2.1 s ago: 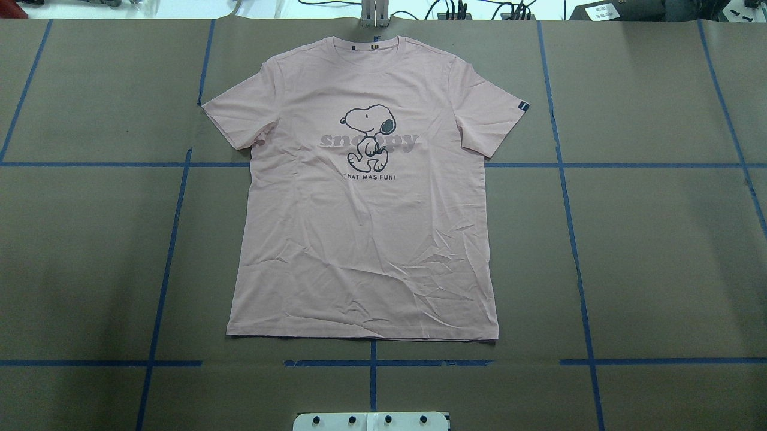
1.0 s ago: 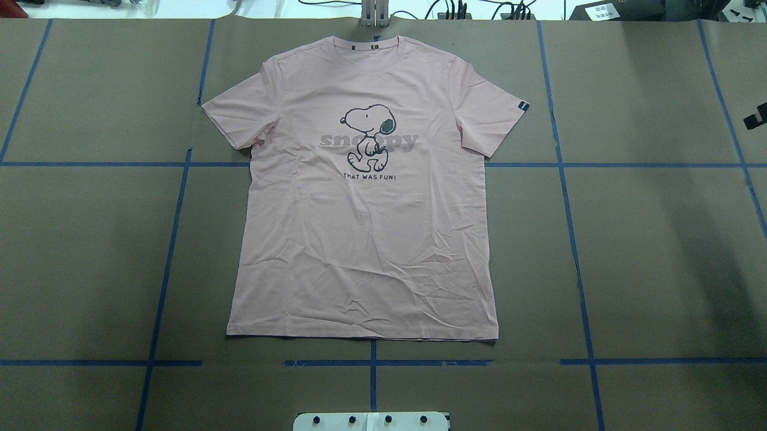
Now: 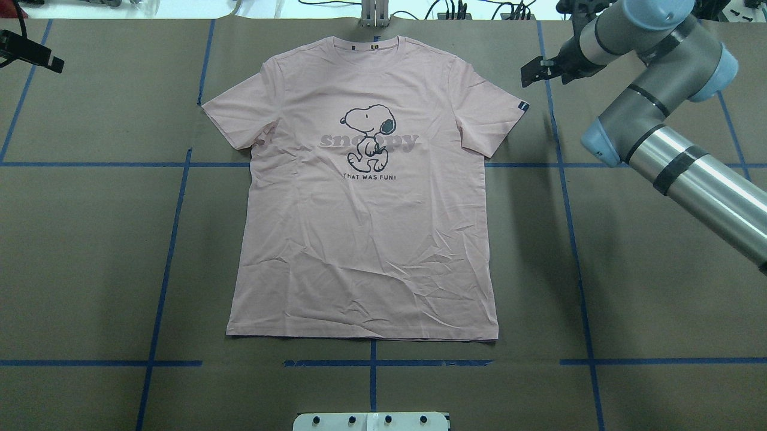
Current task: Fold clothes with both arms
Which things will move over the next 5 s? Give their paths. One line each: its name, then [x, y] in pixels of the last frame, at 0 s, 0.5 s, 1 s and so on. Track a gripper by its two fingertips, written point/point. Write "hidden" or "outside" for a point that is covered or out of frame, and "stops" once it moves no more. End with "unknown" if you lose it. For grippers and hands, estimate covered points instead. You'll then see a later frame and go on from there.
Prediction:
robot's left gripper: [14, 55]/[59, 67] [26, 51]/[70, 60] [26, 50]/[71, 60] [25, 51]/[70, 60] [25, 52]/[70, 61] [24, 52]/[69, 61] [23, 52]/[68, 61] [25, 51]/[70, 59] [53, 55]/[98, 60] [155, 97]/[199, 95] [184, 98]/[223, 93]
robot's right gripper: [525, 83]/[561, 79] [499, 105]/[534, 100] [502, 108]/[533, 103] [507, 108]/[531, 104] [513, 104]/[515, 103] [487, 91]/[488, 91] [431, 92]/[432, 92] [413, 88]/[416, 87] [391, 90]/[424, 85] [401, 99]/[445, 100] [448, 119]/[495, 123]

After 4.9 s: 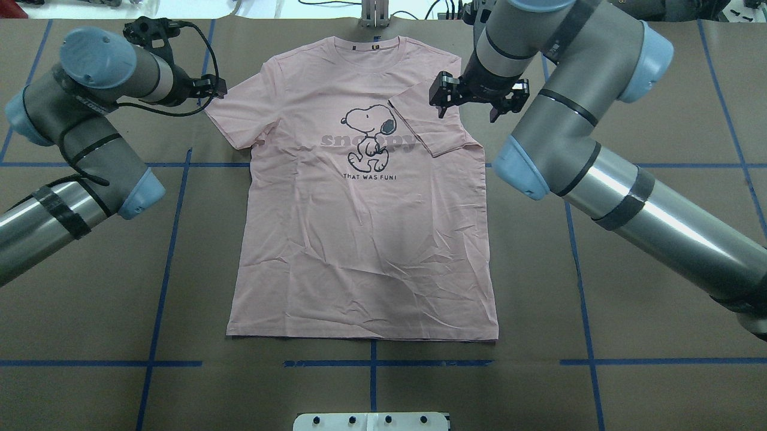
robot's left gripper: [180, 100]/[220, 94] [188, 102]/[225, 98] [195, 105]/[227, 102] [210, 103]/[221, 102] [217, 100]/[218, 100] [244, 81]/[244, 81] [313, 77]/[313, 77] [334, 90]/[334, 90] [327, 101]/[352, 93] [282, 142]/[325, 131] [230, 177]/[276, 169]
robot's right gripper: [439, 113]/[485, 117] [461, 128]/[509, 134] [470, 134]/[518, 142] [471, 136]/[519, 143] [471, 137]/[519, 144] [473, 139]/[521, 147] [478, 144]/[525, 151] [481, 146]/[528, 153] [482, 151]/[529, 158] [469, 211]/[517, 219] [456, 279]/[502, 286]

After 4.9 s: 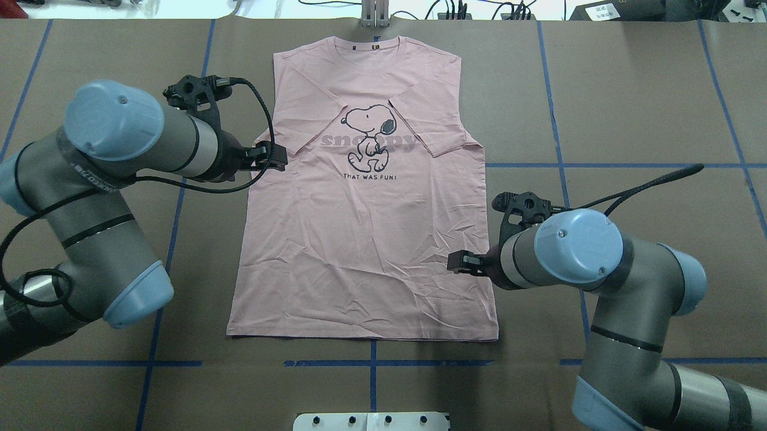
robot's left gripper: [237, 173]/[283, 164] [223, 183]/[270, 175] [225, 184]/[272, 176] [227, 185]/[273, 176] [228, 185]/[274, 177] [229, 188]/[275, 180] [231, 204]/[276, 193] [239, 282]/[283, 263] [227, 322]/[271, 300] [217, 329]/[261, 308] [226, 329]/[255, 315]
robot's right gripper: [458, 267]/[503, 275] [464, 306]/[509, 311] [467, 317]/[512, 322] [466, 325]/[511, 330] [473, 328]/[501, 331] [484, 328]/[487, 329] stops

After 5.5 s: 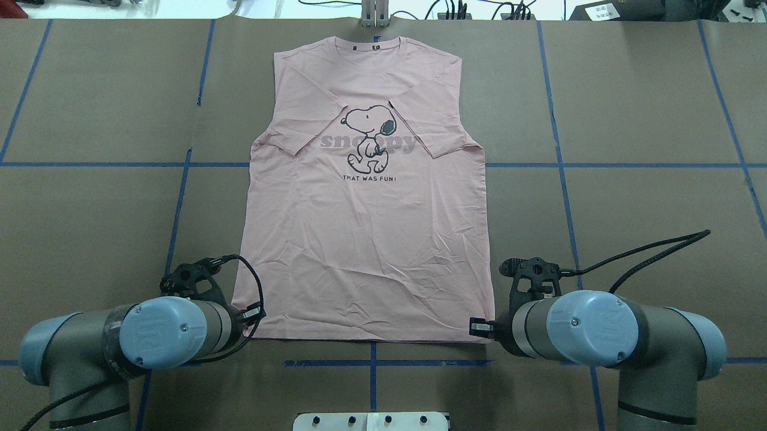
pink Snoopy T-shirt: [366, 196] [368, 201] [376, 221] [374, 231] [371, 241] [369, 233] [367, 212] [365, 204] [363, 198] stops
robot's left gripper: [239, 324]/[247, 320] [246, 323]/[247, 322] [249, 350]/[250, 349] [241, 426]/[242, 426] [239, 415]/[240, 415] [227, 310]/[229, 310] [243, 207]/[244, 206] [239, 158]/[240, 157] [232, 150]/[233, 150] [233, 140]/[234, 139] [241, 135]/[242, 135]
robot's right gripper: [488, 330]/[489, 331] [489, 331]/[491, 331] [507, 357]/[509, 357] [522, 402]/[524, 402] [511, 370]/[512, 370] [493, 252]/[494, 252] [468, 178]/[469, 178] [456, 132]/[457, 132] [460, 114]/[461, 114] stops

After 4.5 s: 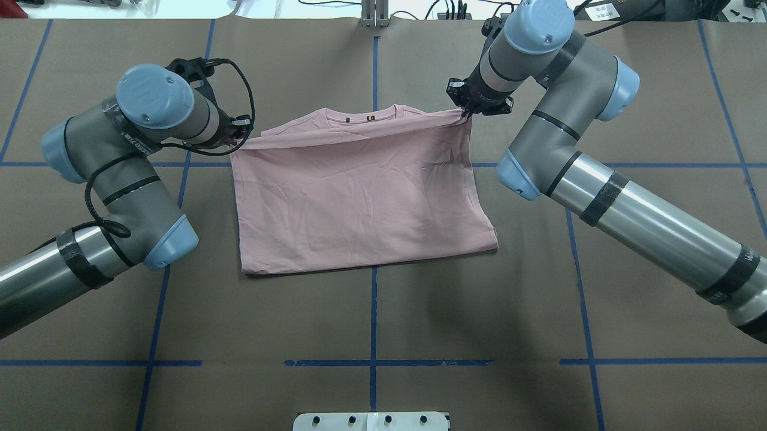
robot's left gripper: [233, 140]/[234, 140] [241, 135]/[242, 135] [242, 132]/[243, 132] [244, 129]/[245, 129] [246, 128]/[247, 128] [241, 132]/[254, 128] [228, 134]/[268, 121] [232, 131]/[274, 117] [235, 133]/[277, 118] stops
robot's right gripper: [464, 113]/[465, 114] [463, 115]/[464, 116] [469, 111]/[470, 111] [467, 110]/[468, 110] [462, 111]/[464, 111] [452, 110]/[476, 117] [446, 123]/[485, 137] [454, 175]/[494, 189] [456, 206]/[497, 218] [461, 222]/[502, 232] [469, 227]/[495, 234]

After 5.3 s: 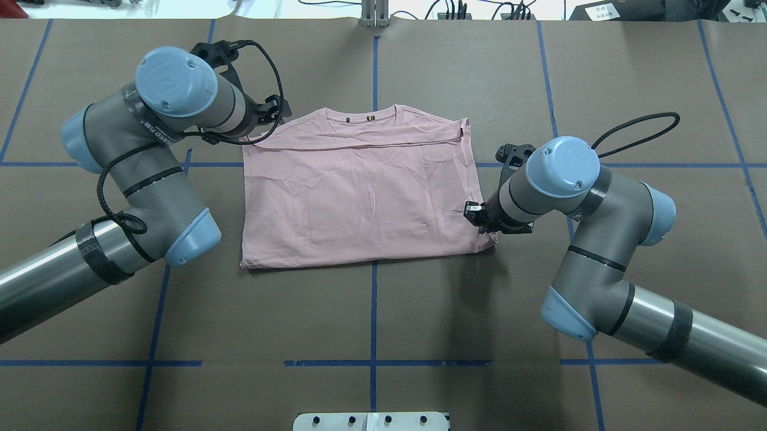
pink Snoopy T-shirt: [364, 190] [375, 199] [390, 224] [422, 276] [435, 298] stops
robot's left gripper: [238, 135]/[280, 120] [241, 137]/[283, 122] [244, 141]/[285, 126] [254, 153]/[295, 138] [267, 171]/[309, 155] [274, 258]/[317, 235] [282, 324]/[321, 296] [281, 321]/[317, 296] [284, 319]/[314, 297] [296, 307]/[304, 302] [298, 292]/[299, 291]
robot's right gripper: [479, 228]/[485, 230] [497, 247]/[497, 247] [499, 317]/[500, 318] [524, 407]/[525, 408] [524, 417]/[550, 420] [495, 368]/[546, 379] [478, 341]/[528, 353] [478, 336]/[528, 348] stops

